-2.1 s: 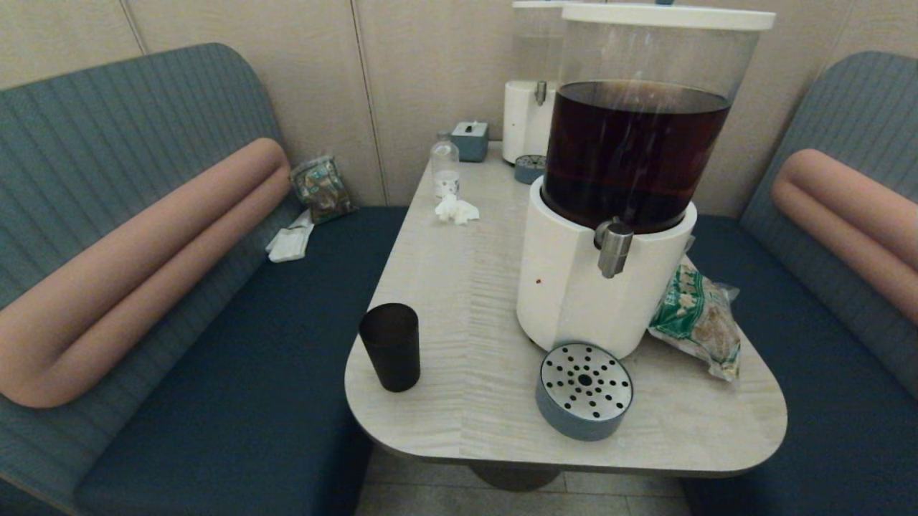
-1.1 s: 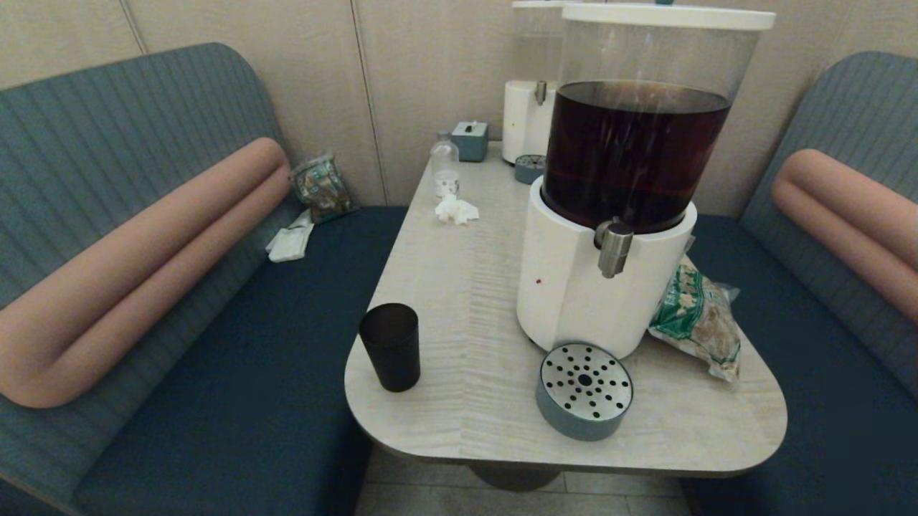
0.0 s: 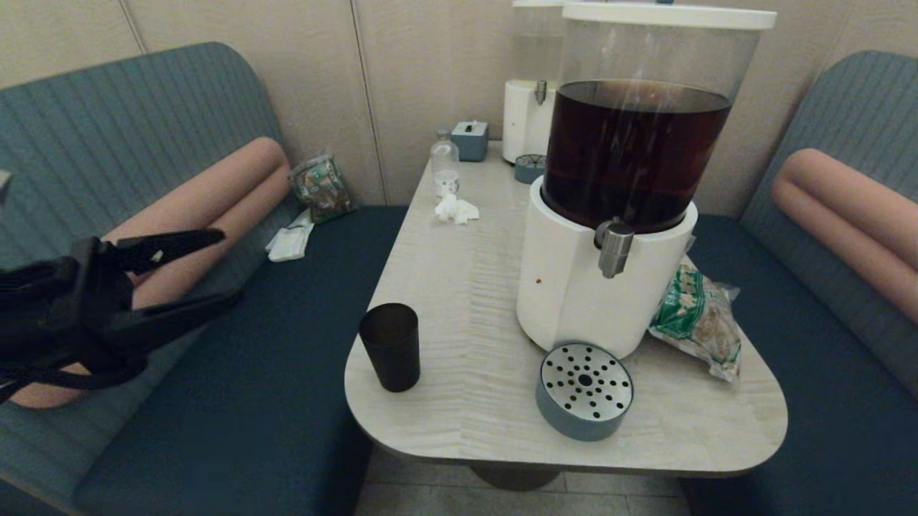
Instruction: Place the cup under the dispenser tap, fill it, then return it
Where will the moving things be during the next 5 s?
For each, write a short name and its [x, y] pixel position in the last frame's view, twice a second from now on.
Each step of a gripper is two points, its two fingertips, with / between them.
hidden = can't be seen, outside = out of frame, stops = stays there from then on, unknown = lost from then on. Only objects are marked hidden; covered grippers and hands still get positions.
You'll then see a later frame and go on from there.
robot's left gripper: [215, 230]/[232, 286] [274, 311]/[274, 371] [317, 312]/[317, 364] [356, 315]/[358, 364] [374, 323]/[377, 372] [399, 328]/[404, 376] [413, 323]/[421, 370] [413, 325]/[422, 370] [413, 322]/[421, 368] [412, 328]/[419, 357] [413, 321]/[420, 349]

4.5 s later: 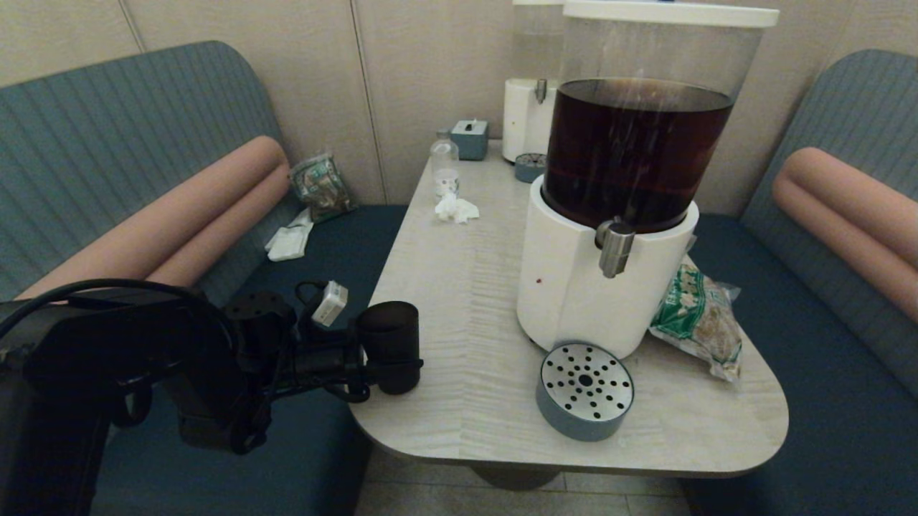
black cup: [390, 345] [394, 340] [448, 324] [516, 323] [559, 331] [576, 336] [590, 337] stops
robot's left gripper: [412, 328]/[419, 358] [412, 323]/[419, 350] [471, 303]/[479, 336] [541, 296]/[556, 329] [578, 312]/[595, 346] [591, 312]/[608, 345] [590, 314]/[610, 353] [588, 311]/[613, 360] [585, 313]/[611, 366] [572, 318]/[600, 374] [559, 327]/[587, 386]

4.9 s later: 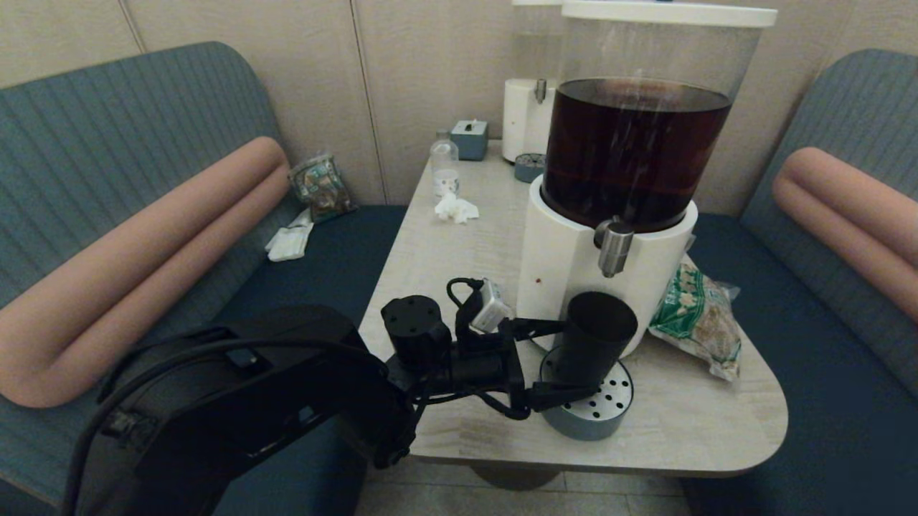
robot's left gripper: [564, 322]/[592, 380] [535, 338]/[556, 387] [335, 239]/[336, 240] outside outside outside outside outside outside stops

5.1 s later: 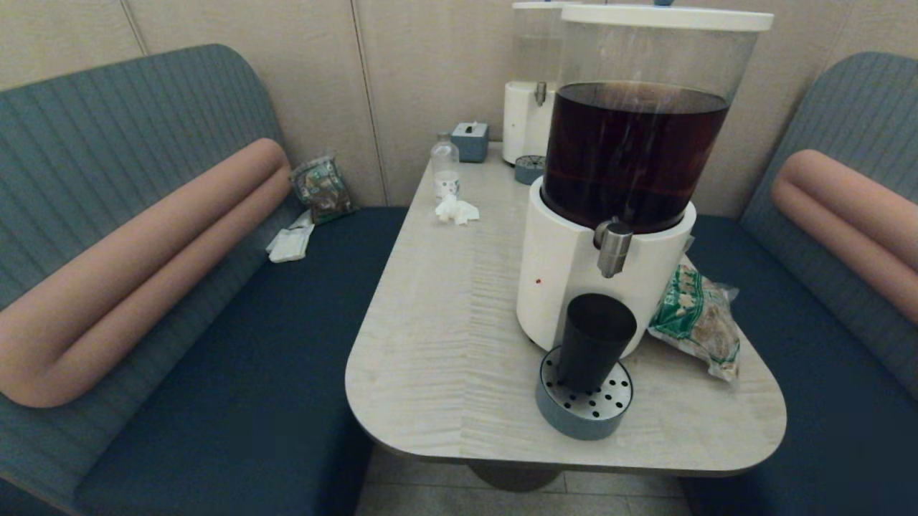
robot's right gripper: outside outside [851, 111]/[852, 113] [744, 194]/[744, 195] [750, 206]/[751, 206] [717, 216]/[719, 216] [698, 206]/[700, 206] [665, 213]/[667, 213] [645, 212]/[647, 213] [634, 215]/[636, 216] [625, 215]/[627, 215]

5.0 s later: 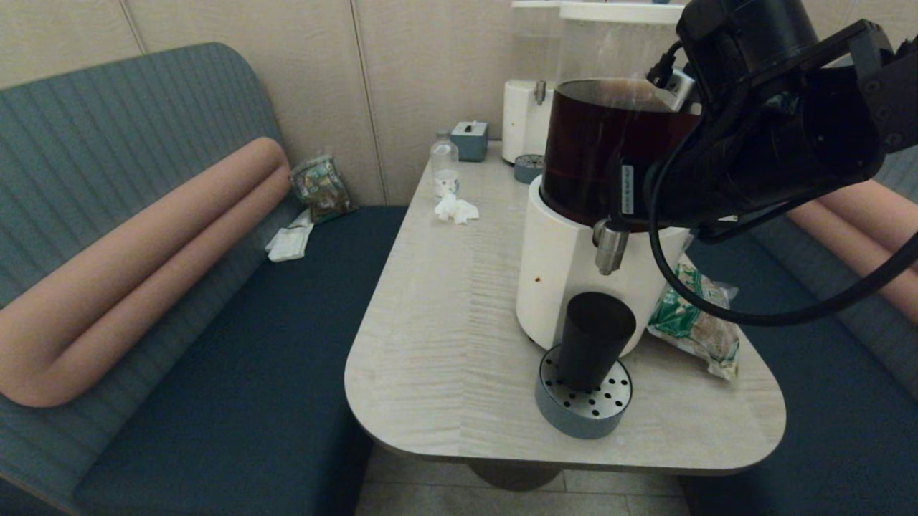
robot's right gripper: [625, 215]/[627, 215] [611, 209]/[613, 209] [605, 210]/[607, 211] [598, 216]/[600, 216] [608, 203]/[610, 204] [644, 189]/[646, 190] [637, 207]/[639, 208] [625, 216]/[627, 216] [617, 218]/[618, 218] [609, 221]/[611, 221] [601, 225]/[603, 226]

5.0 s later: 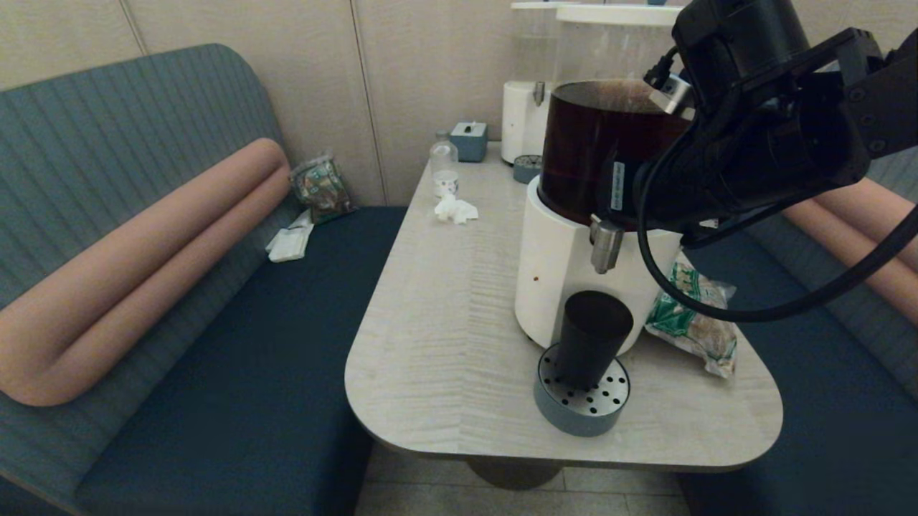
robot's right gripper: [601, 225]/[603, 226] [596, 229]/[598, 229] [606, 221]/[608, 221] [624, 209]/[626, 210] [639, 201]/[641, 202] [670, 211]/[672, 211] [871, 196]/[873, 197] outside outside outside outside

